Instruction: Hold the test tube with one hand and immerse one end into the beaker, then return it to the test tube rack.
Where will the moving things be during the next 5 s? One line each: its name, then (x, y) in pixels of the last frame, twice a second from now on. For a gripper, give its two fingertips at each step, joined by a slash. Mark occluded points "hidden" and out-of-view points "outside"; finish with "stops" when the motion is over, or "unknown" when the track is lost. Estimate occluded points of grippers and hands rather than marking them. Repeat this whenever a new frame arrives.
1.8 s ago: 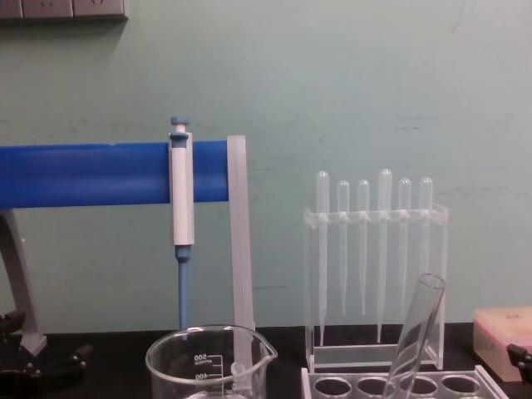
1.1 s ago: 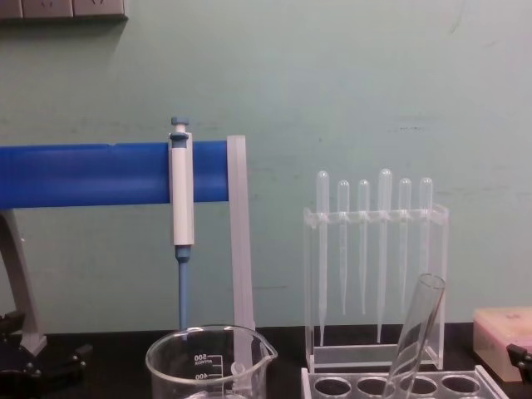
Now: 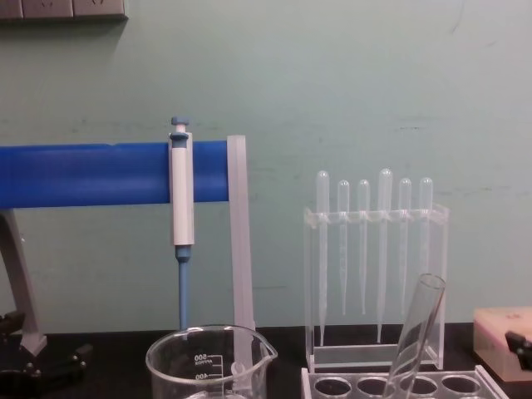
robot's right gripper: (515, 340)/outside (519, 289)/outside outside (486, 374)/(517, 314) (407, 351)/(439, 298) (383, 354)/(414, 299) (380, 357)/(411, 303) (384, 359)/(417, 306) (385, 356)/(416, 307) (391, 343)/(408, 316) (399, 336)/(407, 324)

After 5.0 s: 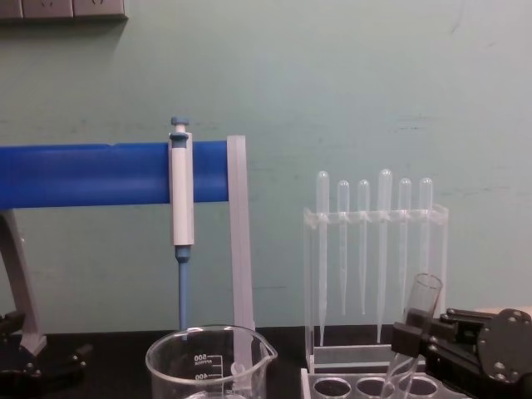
glass test tube: (399, 377) (398, 338) (389, 268) (328, 201) (289, 222) (258, 264) (227, 306) (223, 327) (225, 342) (227, 353) (227, 353)
robot's right gripper: (399, 336)/(407, 324) (399, 298)/(406, 287) (386, 221)/(393, 214) (324, 145)/(332, 139) (240, 123)/(248, 118) (209, 206)/(217, 198) (211, 256)/(218, 246) (211, 286)/(218, 274) (210, 304)/(217, 291) (216, 311)/(223, 298) (216, 310)/(223, 297)

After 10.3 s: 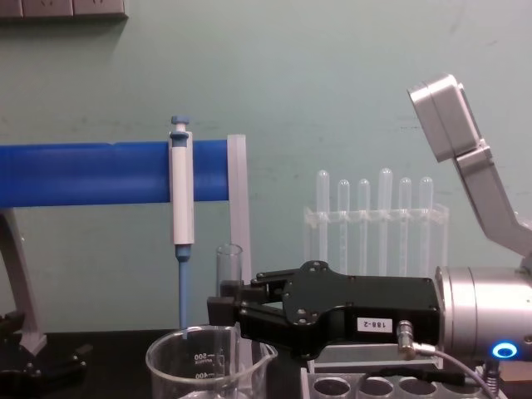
glass test tube: (227, 352) (227, 352) (227, 352) (227, 352) (227, 352) (228, 349) (231, 328) (253, 292) (302, 265) (352, 238) (387, 235)
robot's right gripper: (216, 310)/(223, 297) (216, 310)/(223, 297) (216, 310)/(223, 297) (216, 309)/(223, 297) (216, 309)/(223, 297) (216, 310)/(223, 297) (223, 283)/(230, 271) (231, 218)/(238, 208) (248, 149)/(255, 141) (325, 146)/(331, 138) (395, 185)/(400, 176)

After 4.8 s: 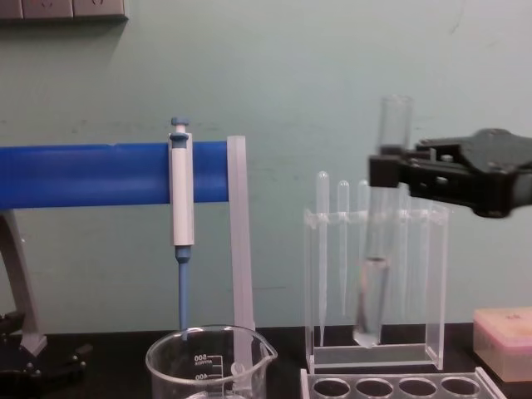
glass test tube: (382, 222) (396, 255) (401, 282) (400, 300) (399, 323) (396, 344) (400, 357) (397, 368) (397, 374) (396, 379) (396, 379)
robot's right gripper: (376, 172)/(381, 163) (398, 204)/(404, 194) (396, 234)/(402, 224) (395, 252)/(400, 242) (392, 280)/(398, 269) (389, 301)/(394, 289) (392, 315)/(398, 303) (390, 328)/(396, 316) (390, 329)/(396, 316) (381, 341)/(399, 305) (379, 347)/(404, 295)

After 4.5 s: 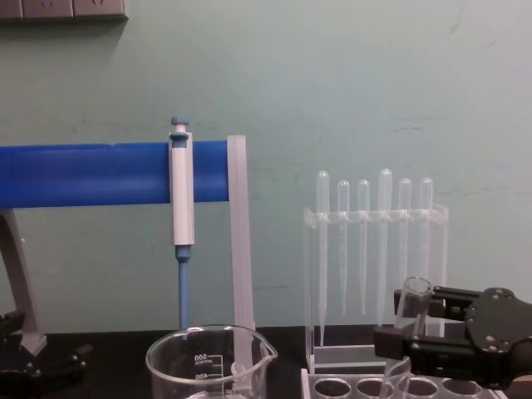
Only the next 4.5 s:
robot's right gripper: (381, 341)/(399, 305) (379, 347)/(404, 295) (378, 299)/(406, 248) (448, 207)/(497, 176) (521, 305)/outside (527, 336)/outside stops

